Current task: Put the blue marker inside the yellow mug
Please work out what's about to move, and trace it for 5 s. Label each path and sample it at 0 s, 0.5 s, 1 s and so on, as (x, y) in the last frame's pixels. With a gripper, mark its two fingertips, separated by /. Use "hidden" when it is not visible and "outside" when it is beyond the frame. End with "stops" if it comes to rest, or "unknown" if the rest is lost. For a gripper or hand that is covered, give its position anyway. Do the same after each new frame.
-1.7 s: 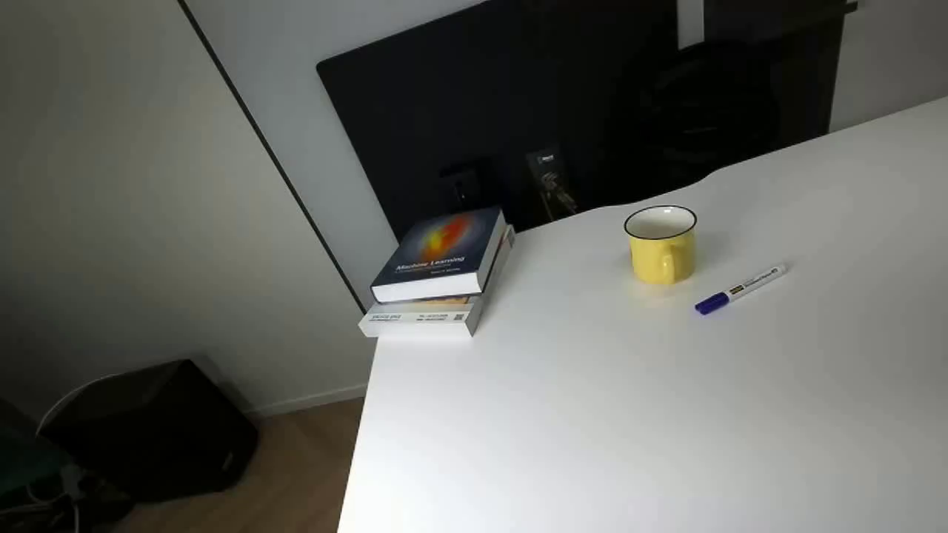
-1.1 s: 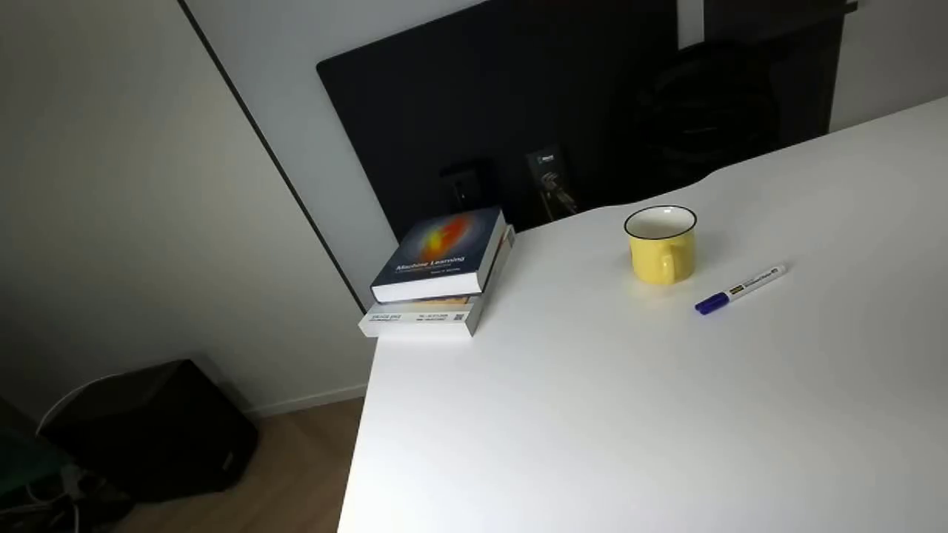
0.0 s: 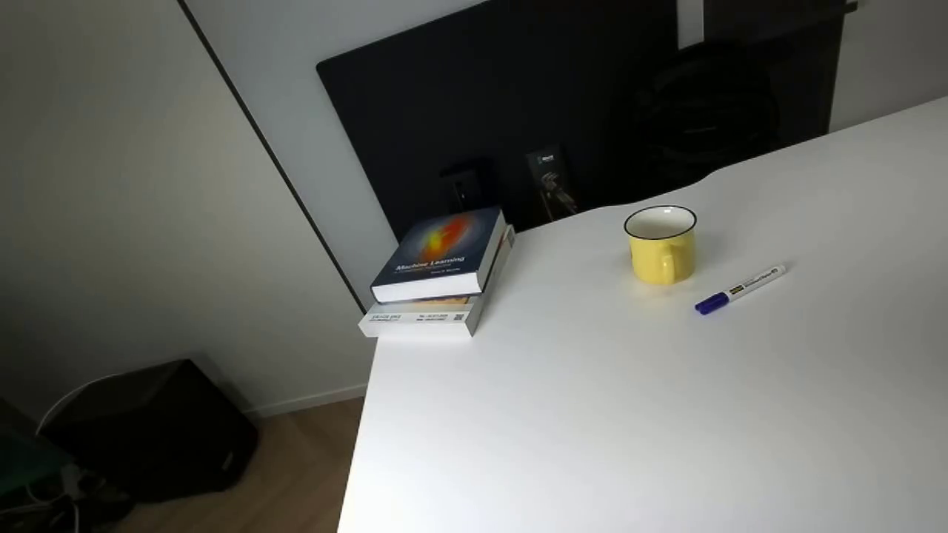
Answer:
gripper: outside outside outside outside outside outside outside/(895, 29) (913, 39)/(816, 53) (897, 44)/(802, 57) (898, 44)/(803, 58) (879, 57)/(788, 68)

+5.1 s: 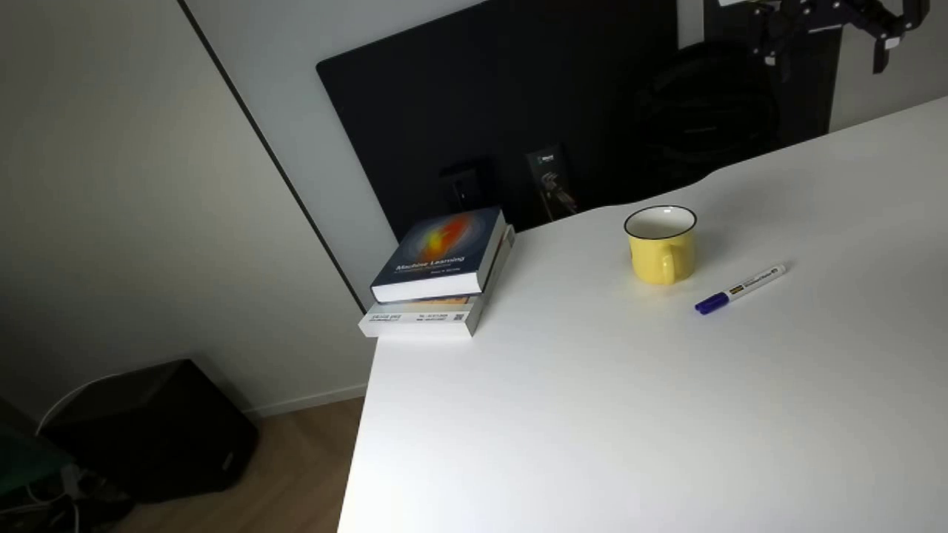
white marker with blue cap: (741, 289) (741, 289) (741, 289) (741, 289) (741, 289) (741, 289) (741, 289) (741, 289) (741, 289) (740, 288) (754, 269)
gripper: (876, 66)/(786, 76) (878, 117)/(794, 120) (876, 168)/(795, 166) (859, 203)/(781, 199) (844, 233)/(767, 227) (829, 253)/(757, 241) (821, 266)/(752, 250) (809, 283)/(743, 262) (793, 286)/(747, 269) (772, 278)/(759, 273) (788, 260)/(776, 255)

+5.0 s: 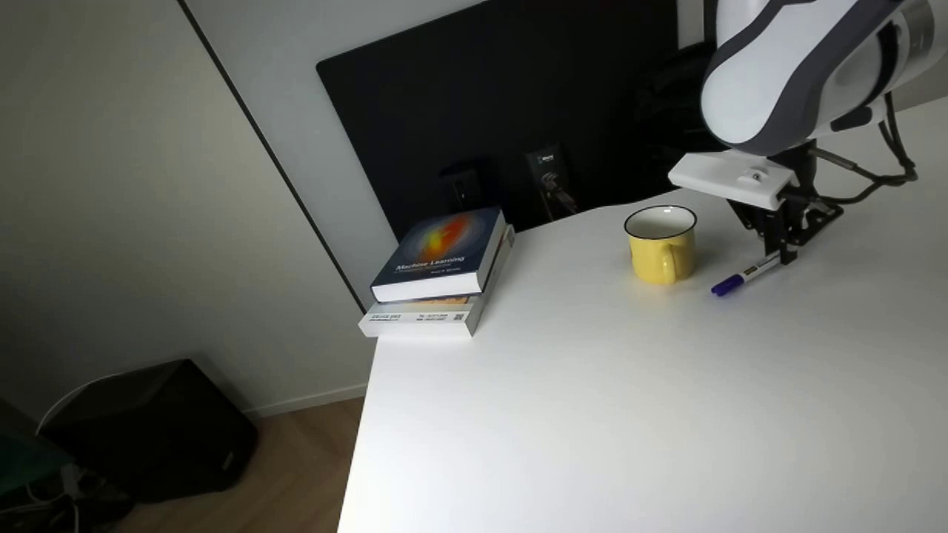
white marker with blue cap: (754, 269) (755, 226) (741, 184) (715, 168) (688, 156) (672, 180) (664, 194) (657, 211) (659, 225) stops
gripper: (788, 260)/(776, 255) (791, 212)/(779, 209) (770, 162)/(758, 161) (735, 130)/(723, 130) (703, 127)/(691, 127) (679, 147)/(668, 149) (669, 163)/(658, 165) (663, 179)/(651, 180) (665, 198)/(650, 200) (687, 191)/(640, 195) (714, 138)/(648, 144)

